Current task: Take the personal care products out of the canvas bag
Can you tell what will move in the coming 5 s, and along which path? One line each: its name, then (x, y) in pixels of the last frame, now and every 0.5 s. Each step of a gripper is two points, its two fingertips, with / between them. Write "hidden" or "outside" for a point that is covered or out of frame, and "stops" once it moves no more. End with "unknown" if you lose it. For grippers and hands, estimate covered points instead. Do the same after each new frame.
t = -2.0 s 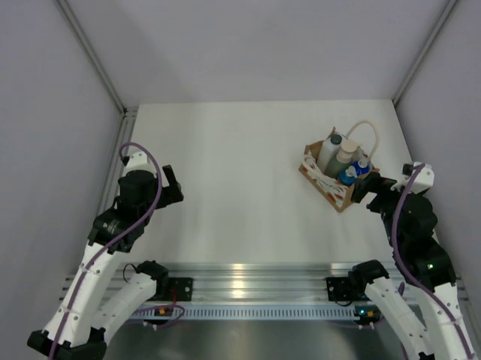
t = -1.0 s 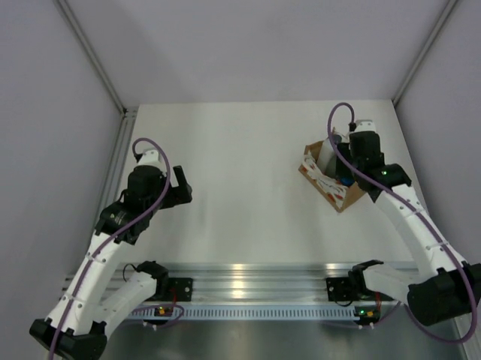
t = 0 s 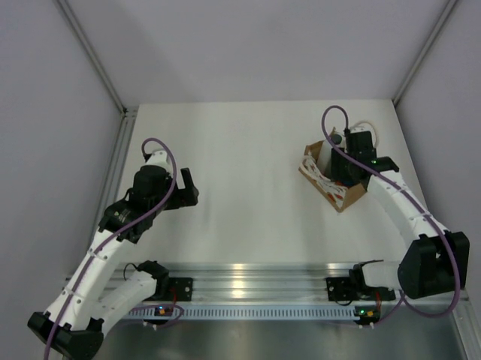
orange bottle with teal top: (343, 182) (343, 180) (343, 180) (346, 179) (349, 170) (334, 152) (301, 142) (261, 156) (236, 168) (224, 176) (221, 176)
robot's left gripper: (170, 195)/(197, 192) (170, 195)/(197, 192) (171, 195)/(198, 192) (171, 195)/(198, 192) (169, 195)/(197, 192) (168, 194)/(196, 190) (159, 192)/(187, 187) (141, 193)/(169, 184) stops
robot's right gripper: (337, 176)/(357, 176) (337, 177)/(353, 177) (337, 177)/(353, 177) (339, 173)/(355, 174) (344, 157)/(361, 158) (341, 131)/(360, 130) (296, 121)/(314, 115) (252, 140)/(266, 132) (221, 160)/(232, 150) (212, 169)/(222, 159) (206, 166)/(221, 150)

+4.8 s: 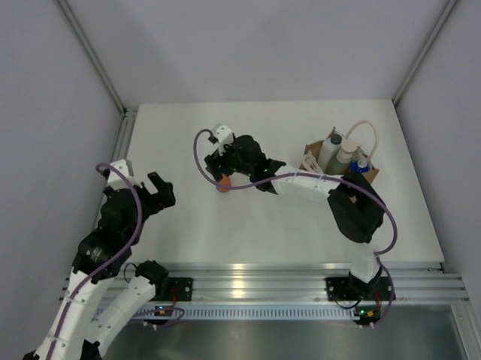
robot's left gripper: (142, 192)/(170, 184) (160, 192)/(186, 184) (230, 178)/(253, 173) (284, 163)/(307, 163) (294, 168)/(310, 168) (301, 170)/(310, 170) (303, 172)/(313, 172) (304, 173)/(314, 173) (304, 174)/(315, 175) (299, 173)/(319, 174) (290, 158)/(315, 158)
robot's right gripper: (206, 169)/(220, 154) (223, 136)/(248, 118) (346, 143)/(380, 150) (343, 166)/(374, 170) (333, 168)/(358, 169) (332, 156)/(356, 158) (337, 145)/(359, 147) (334, 144)/(354, 146) (337, 143)/(350, 144) (336, 146)/(350, 147) (338, 140)/(352, 141)

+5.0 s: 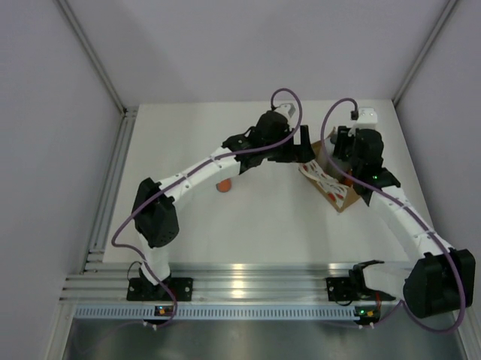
green pump bottle with beige cap: (340, 160) (344, 148) (341, 136) (295, 150) (264, 160) (251, 166) (249, 168) (249, 168) (249, 168) hidden (249, 168)
robot's left gripper: (289, 156)/(314, 157) (257, 146)/(284, 146) (215, 151)/(244, 150) (186, 171)/(215, 170) (168, 184)/(198, 183) (167, 187)/(197, 186) (166, 188)/(196, 186) (172, 190)/(202, 191) (228, 190)/(254, 190) (268, 182)/(293, 185) (251, 196)/(276, 202)
robot's right gripper: (339, 140)/(353, 140) (343, 120)/(358, 120) (330, 96)/(346, 94) (273, 120)/(286, 115) (241, 140)/(251, 135) (236, 150)/(245, 145) (230, 149)/(246, 141) (262, 125)/(288, 116) (343, 141)/(370, 148) (347, 158)/(367, 161) (349, 165)/(369, 167)

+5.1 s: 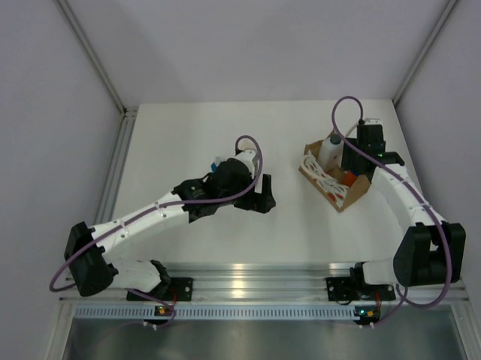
orange bottle with dark blue top: (355, 173) (355, 173) (354, 173) (352, 173) (352, 167) (352, 149) (308, 140) (257, 175) (222, 201) (205, 200) (204, 200)
robot's left gripper: (250, 198)/(274, 203) (245, 199)/(270, 207) (243, 201)/(267, 208) (230, 195)/(256, 201) (210, 190)/(238, 195) (178, 188)/(209, 191) (164, 189)/(195, 188) (150, 191)/(181, 185) (135, 192)/(165, 181) (123, 196)/(152, 182) (124, 196)/(153, 183)
robot's right gripper: (348, 166)/(369, 167) (345, 168)/(366, 169) (347, 168)/(362, 170) (347, 165)/(363, 166) (349, 157)/(365, 159) (350, 141)/(366, 142) (308, 128)/(324, 124) (248, 167)/(261, 157) (212, 196)/(222, 184) (193, 198)/(201, 186) (188, 200)/(201, 180)

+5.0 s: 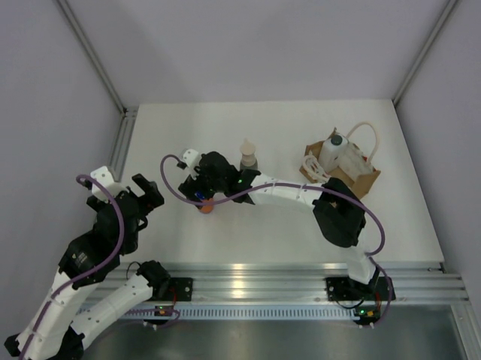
robot's left gripper: (124, 196)/(153, 183) (127, 196)/(156, 183) (164, 191)/(194, 189) (167, 191)/(196, 191) (168, 192)/(197, 191) (170, 192)/(199, 192) (171, 192)/(199, 192) (172, 192)/(201, 192) stops
robot's right gripper: (188, 200)/(201, 180) (195, 191)/(211, 169) (269, 154)/(296, 144) (325, 130)/(349, 142) (328, 134)/(345, 146) (330, 136)/(344, 147) (331, 139)/(344, 149) (333, 141)/(346, 151) (330, 141)/(346, 151) (325, 140)/(342, 149) (325, 147)/(341, 155)

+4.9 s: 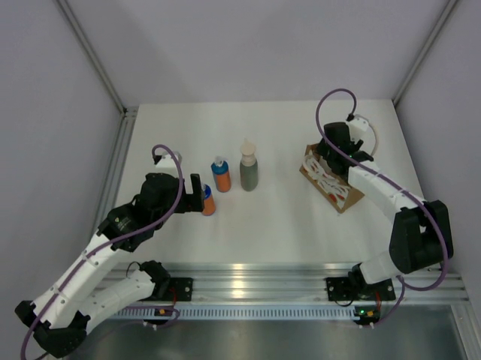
white bottle with dark cap: (328, 156) (328, 156) (328, 156) (329, 156) (331, 157) (334, 157) (336, 154) (336, 142) (314, 142) (286, 158) (270, 189)
robot's left gripper: (175, 193)/(203, 193) (176, 193)/(204, 194) (176, 193)/(205, 194) (177, 193)/(206, 194) (178, 193)/(206, 195) (178, 193)/(206, 195) (178, 193)/(206, 195) (177, 193)/(205, 194) (173, 192)/(202, 193) (170, 191)/(199, 191) (164, 190)/(193, 189)
robot's right gripper: (325, 147)/(340, 155) (325, 146)/(342, 154) (327, 146)/(344, 153) (331, 144)/(345, 149) (333, 146)/(344, 150) (330, 152)/(342, 155) (332, 149)/(344, 150) (336, 127)/(350, 128) (317, 122)/(331, 121) (275, 145)/(287, 140) (265, 180)/(277, 175)

